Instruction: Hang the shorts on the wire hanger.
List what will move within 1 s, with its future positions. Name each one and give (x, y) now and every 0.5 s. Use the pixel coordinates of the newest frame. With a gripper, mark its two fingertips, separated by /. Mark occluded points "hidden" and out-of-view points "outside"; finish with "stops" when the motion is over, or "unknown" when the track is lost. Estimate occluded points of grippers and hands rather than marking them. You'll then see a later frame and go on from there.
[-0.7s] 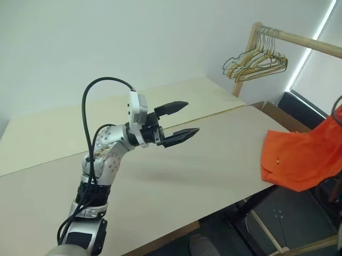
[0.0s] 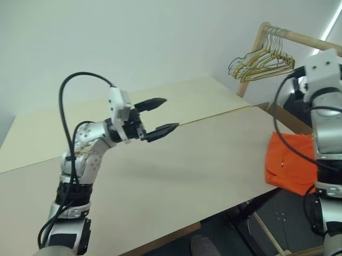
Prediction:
orange shorts: (300, 162) (320, 179) (335, 180)
left gripper: (167, 100)/(179, 124) (132, 121)/(148, 140) (128, 129)/(144, 147)
right gripper: (298, 97)/(324, 86) (228, 120)/(247, 101) (218, 132)/(231, 113)

